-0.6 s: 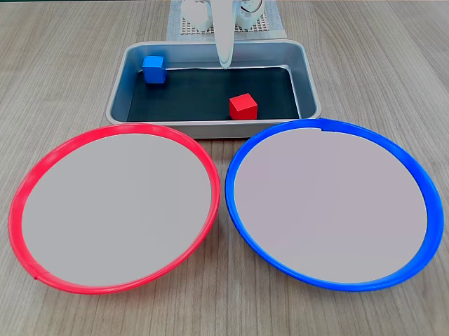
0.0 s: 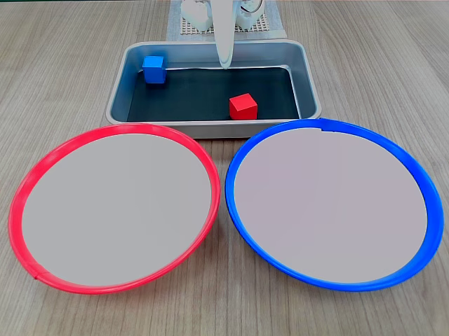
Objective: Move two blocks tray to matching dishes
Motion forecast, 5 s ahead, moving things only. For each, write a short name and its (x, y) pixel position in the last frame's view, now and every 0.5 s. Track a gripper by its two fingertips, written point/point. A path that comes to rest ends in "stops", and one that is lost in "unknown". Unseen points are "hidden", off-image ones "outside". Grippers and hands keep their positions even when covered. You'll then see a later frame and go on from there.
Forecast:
red cube: (243, 108) (242, 107) (240, 107) (213, 139) (169, 193) (134, 236) stops
blue cube: (154, 69) (154, 69) (154, 69) (154, 69) (154, 69) (154, 69) (154, 69) (154, 69) (162, 70) (239, 110) (335, 180)
white gripper: (225, 69)/(225, 64) (228, 82)/(236, 86) (231, 95)/(246, 108) (205, 108)/(219, 121) (158, 120)/(166, 128) (129, 112)/(134, 116) (153, 45)/(177, 47) (136, 64)/(179, 65) (147, 67)/(183, 72) (224, 104)/(258, 118) (286, 125)/(315, 137)

